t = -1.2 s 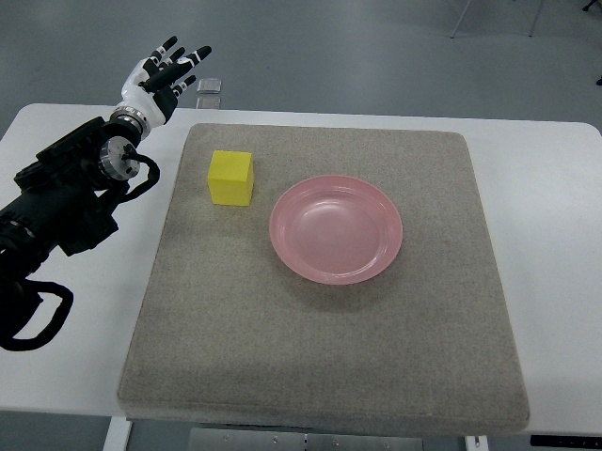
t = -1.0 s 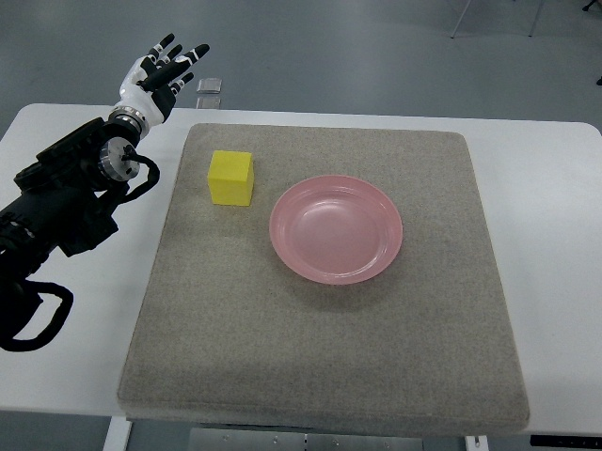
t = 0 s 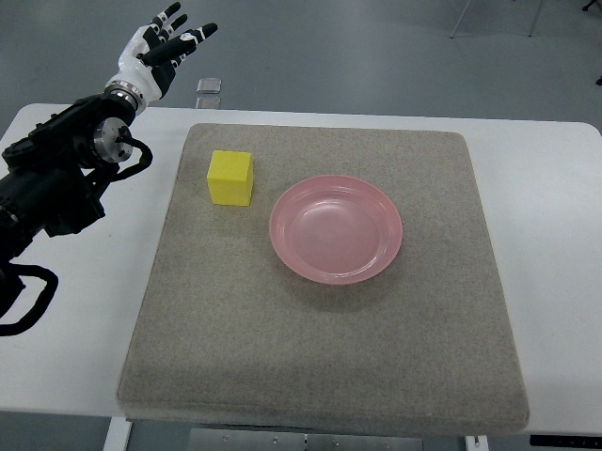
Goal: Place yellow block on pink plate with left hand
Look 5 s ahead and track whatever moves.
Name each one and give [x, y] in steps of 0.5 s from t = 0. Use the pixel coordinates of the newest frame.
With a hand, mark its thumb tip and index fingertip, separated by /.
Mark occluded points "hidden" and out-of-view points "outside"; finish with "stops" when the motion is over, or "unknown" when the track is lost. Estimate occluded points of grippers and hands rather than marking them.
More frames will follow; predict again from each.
yellow block: [231, 178] [231, 178] [231, 178] [231, 178] [231, 178] [231, 178] [231, 178] [231, 178] [231, 178] [237, 167] [249, 152]
black and white robot hand: [215, 26]/[179, 5] [209, 32]/[181, 0] [197, 74]/[196, 0] [200, 111]/[211, 43] [204, 149]/[225, 86] [217, 177]/[245, 118] [231, 188]/[263, 130] [228, 191]/[262, 136] [224, 192]/[260, 142] [232, 181]/[262, 143] [245, 165]/[272, 131]

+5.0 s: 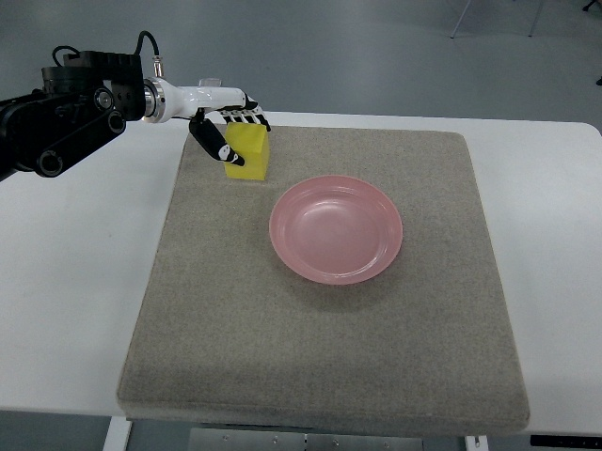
yellow block: [246, 151] [298, 177] [330, 200] [333, 216] stops
black and white robot hand: [243, 163]/[269, 130] [290, 191]/[325, 158] [320, 214]/[359, 181] [325, 229]/[361, 197] [308, 210]/[345, 168] [291, 192]/[329, 138] [267, 164]/[301, 100] [224, 105]/[221, 35] [199, 68]/[167, 26] [190, 46]/[157, 26] [190, 35]/[162, 21]

